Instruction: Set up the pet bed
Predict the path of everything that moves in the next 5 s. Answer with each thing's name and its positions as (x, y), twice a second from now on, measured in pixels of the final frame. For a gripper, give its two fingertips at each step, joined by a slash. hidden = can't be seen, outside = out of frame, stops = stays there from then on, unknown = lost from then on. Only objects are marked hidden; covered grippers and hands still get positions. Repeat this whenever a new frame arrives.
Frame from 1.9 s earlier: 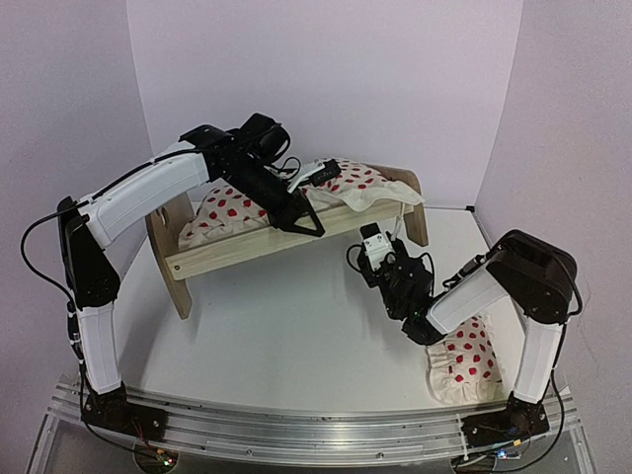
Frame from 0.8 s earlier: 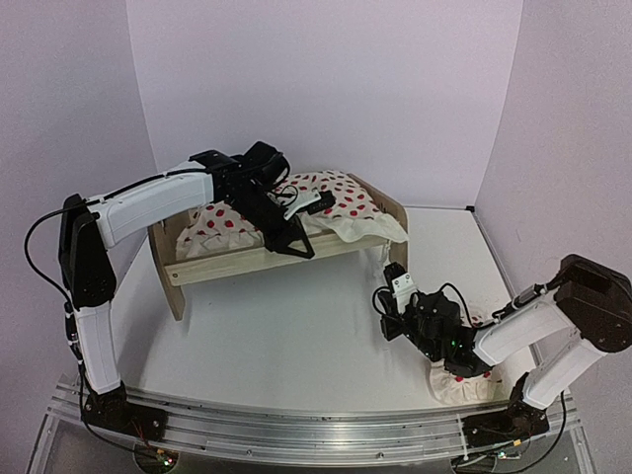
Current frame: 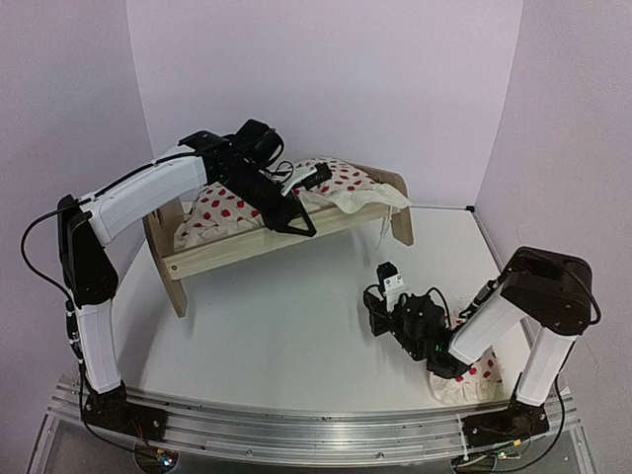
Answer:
wooden pet bed frame: (274, 226) (278, 232) (278, 230) (273, 242) (270, 250) stops
large strawberry-print cushion with ties: (285, 201) (289, 207) (290, 204) (284, 217) (279, 227) (279, 231) stops
robot's left gripper: (313, 230)/(314, 233) (319, 235)/(321, 238) (320, 230)/(321, 232) (317, 240)/(318, 243) (303, 271)/(304, 275) (307, 269)/(308, 292) (333, 294)/(334, 316) (345, 339)/(353, 353) (362, 344)/(362, 344) (347, 334)/(347, 334) (334, 325)/(334, 325)
robot's right gripper: (367, 291)/(380, 286) (365, 250)/(396, 244) (390, 236)/(391, 236) (387, 252)/(387, 252) (371, 317)/(371, 317) (354, 331)/(354, 331) (357, 332)/(357, 332) (357, 327)/(358, 327) (359, 328)/(359, 328) (387, 306)/(398, 308) (368, 300)/(380, 300)

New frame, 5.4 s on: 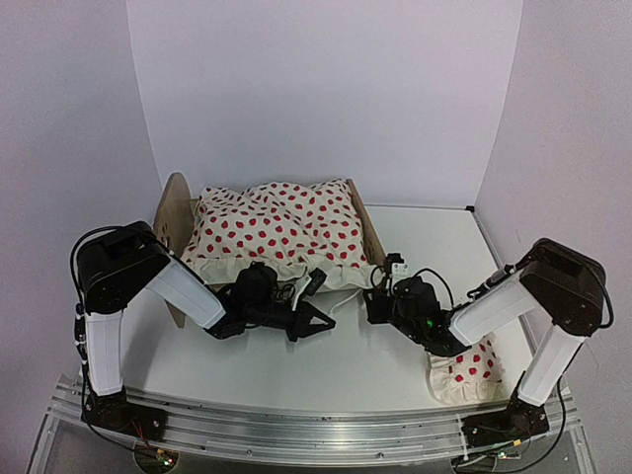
robot's left gripper: (333, 323)/(333, 323) (334, 321)/(334, 321) (352, 311)/(352, 311) (359, 319)/(359, 319) (362, 323)/(362, 323) (363, 329)/(363, 329) (363, 328)/(363, 329) (362, 329)/(362, 329) (361, 328)/(365, 335) (361, 301)/(366, 307) (364, 286)/(372, 290)
robot's right gripper: (367, 291)/(375, 291) (378, 297)/(379, 297) (365, 333)/(366, 332) (368, 323)/(387, 320) (368, 314)/(383, 321) (358, 318)/(366, 325) (364, 307)/(373, 315) (356, 315)/(361, 321) (364, 324)/(364, 324) (373, 324)/(373, 324) (372, 316)/(372, 316)

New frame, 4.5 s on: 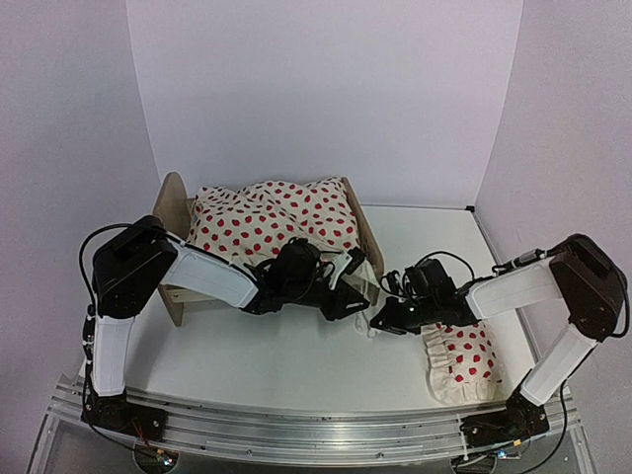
robot's left gripper: (362, 299)/(367, 305) (364, 286)/(372, 289) (355, 285)/(363, 287) (363, 283)/(369, 285) (360, 289)/(367, 293) (364, 278)/(375, 283) (370, 277)/(379, 281) (366, 283)/(367, 283) (366, 284)/(367, 284) (362, 291)/(367, 294) (343, 291)/(352, 301)
robot's right gripper: (373, 323)/(373, 323) (372, 316)/(372, 316) (367, 312)/(367, 312) (366, 313)/(366, 313) (371, 318)/(371, 318) (372, 319)/(372, 319) (372, 316)/(372, 316) (383, 303)/(383, 303) (376, 276)/(376, 276) (363, 280)/(363, 280) (360, 277)/(360, 277)

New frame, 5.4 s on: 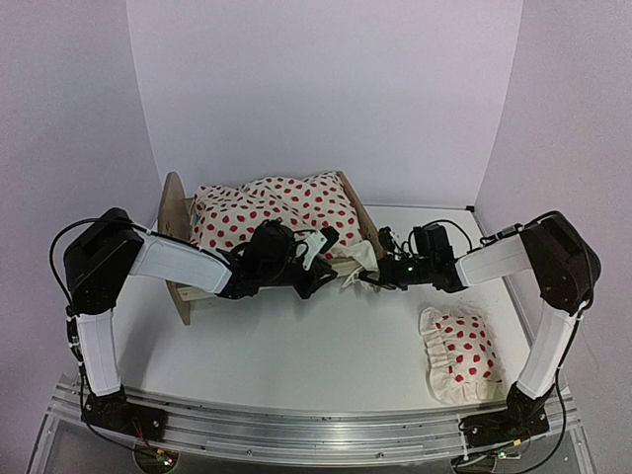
wooden pet bed frame: (271, 243) (273, 239) (275, 237) (275, 237) (275, 237) (275, 237) (264, 236) (251, 234) (240, 233) stops
large strawberry-print cushion with ties: (278, 224) (280, 220) (280, 217) (280, 218) (280, 218) (280, 218) (271, 218) (261, 218) (252, 218) stops
robot's left gripper: (329, 270)/(335, 276) (340, 256)/(346, 263) (339, 278)/(344, 284) (346, 278)/(355, 288) (336, 227)/(353, 251) (321, 259)/(327, 272) (291, 267)/(291, 270) (291, 249)/(295, 275) (297, 325)/(312, 337) (303, 306)/(325, 310) (302, 288)/(321, 289)
robot's right gripper: (361, 276)/(361, 276) (359, 273)/(359, 273) (364, 268)/(364, 268) (365, 266)/(365, 266) (365, 269)/(365, 269) (365, 266)/(365, 266) (359, 273)/(359, 273) (333, 273)/(333, 273) (334, 278)/(334, 278) (336, 282)/(336, 282) (335, 290)/(335, 290)

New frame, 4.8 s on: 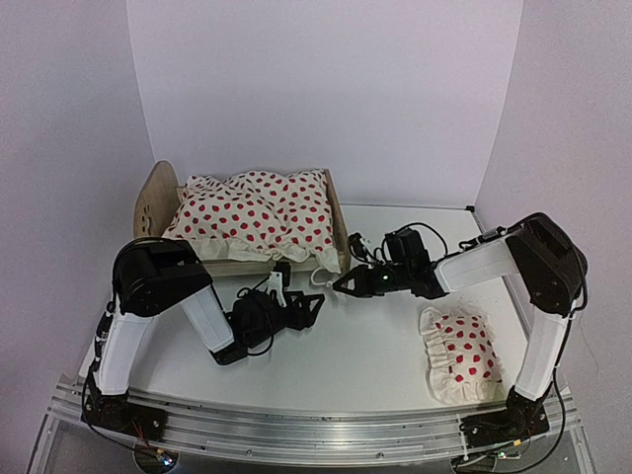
robot's left gripper: (302, 294)/(322, 297) (300, 281)/(316, 280) (314, 280)/(315, 280) (323, 298)/(324, 298) (328, 300)/(329, 300) (311, 301)/(324, 315) (292, 266)/(296, 268) (311, 272)/(316, 277) (305, 276)/(309, 282) (299, 272)/(303, 278) (309, 274)/(314, 282)
robot's right gripper: (335, 287)/(335, 287) (335, 290)/(335, 290) (336, 289)/(336, 289) (333, 276)/(333, 276) (324, 278)/(324, 278) (320, 277)/(320, 277) stops

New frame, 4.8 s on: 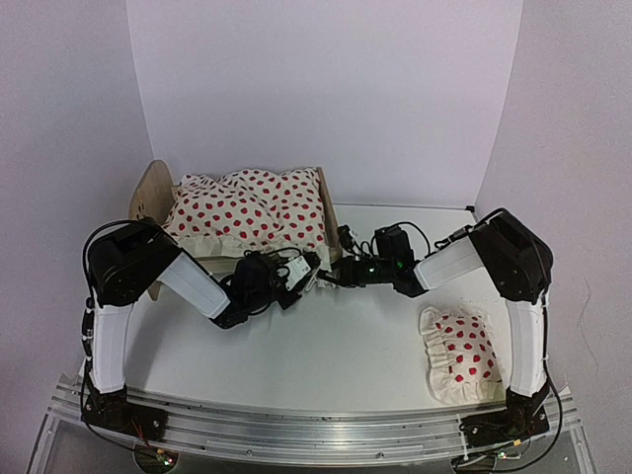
robot's left gripper: (303, 270)/(308, 277) (312, 269)/(317, 278) (315, 271)/(316, 273) (313, 273)/(314, 274) (312, 272)/(312, 272) (312, 271)/(312, 271) (312, 269)/(312, 269) (310, 267)/(310, 267) (309, 266)/(309, 267) (308, 265)/(308, 266) (302, 261)/(302, 261)
robot's right gripper: (320, 275)/(320, 275) (319, 275)/(319, 275) (319, 274)/(319, 274) (339, 285)/(348, 284) (336, 289)/(347, 287) (332, 284)/(339, 285) (327, 288)/(335, 284) (321, 291)/(328, 283) (319, 280)/(328, 270) (326, 270)/(326, 270) (355, 266)/(355, 266)

